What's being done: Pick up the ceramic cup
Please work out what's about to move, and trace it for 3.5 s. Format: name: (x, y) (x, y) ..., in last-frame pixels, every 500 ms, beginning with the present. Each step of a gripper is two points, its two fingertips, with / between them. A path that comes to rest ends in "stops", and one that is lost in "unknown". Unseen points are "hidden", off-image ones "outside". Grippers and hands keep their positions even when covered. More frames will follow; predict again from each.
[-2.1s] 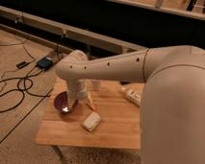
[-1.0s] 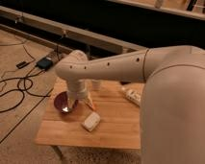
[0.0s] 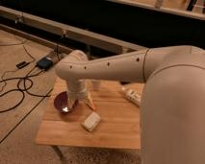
robot's right gripper: (72, 108)/(92, 106) (80, 100)/(99, 98) (93, 85)/(110, 83) (99, 76)/(115, 75) (101, 75)/(116, 75) (101, 78)/(115, 78) (103, 80)/(113, 79) (105, 79)/(106, 79)

